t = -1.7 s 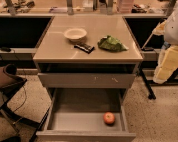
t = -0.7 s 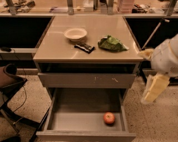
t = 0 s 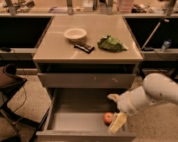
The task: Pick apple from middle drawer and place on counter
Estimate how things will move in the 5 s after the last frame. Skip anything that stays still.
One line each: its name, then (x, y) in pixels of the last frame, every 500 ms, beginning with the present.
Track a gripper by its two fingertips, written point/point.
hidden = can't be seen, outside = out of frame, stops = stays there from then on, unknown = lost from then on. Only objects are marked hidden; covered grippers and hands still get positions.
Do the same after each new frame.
robot gripper with yellow fingers: (111, 132)/(108, 96) (100, 132)/(104, 105) (98, 130)/(105, 106) (101, 126)/(109, 104) (107, 119)/(119, 97) (106, 122)/(118, 100) (104, 126)/(115, 104) (103, 126)/(113, 106) (102, 126)/(113, 105) (102, 127)/(113, 107) (104, 126)/(115, 108)

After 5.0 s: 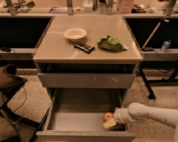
red apple: (109, 118) (109, 118) (110, 117) (110, 116) (115, 110) (123, 89) (128, 80) (130, 76) (132, 69) (142, 51) (140, 47)
robot gripper with yellow fingers: (104, 126)/(115, 108) (104, 125)/(114, 110) (105, 122)/(111, 112) (106, 121)/(112, 112) (111, 115)/(116, 106) (118, 93)/(123, 85) (122, 84)/(127, 76) (124, 80)/(129, 73) (126, 74)/(131, 67) (135, 55)/(140, 49) (133, 49)/(137, 45)

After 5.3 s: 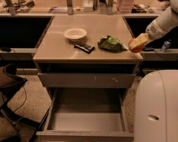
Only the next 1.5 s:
red apple: (136, 45) (133, 46) stops

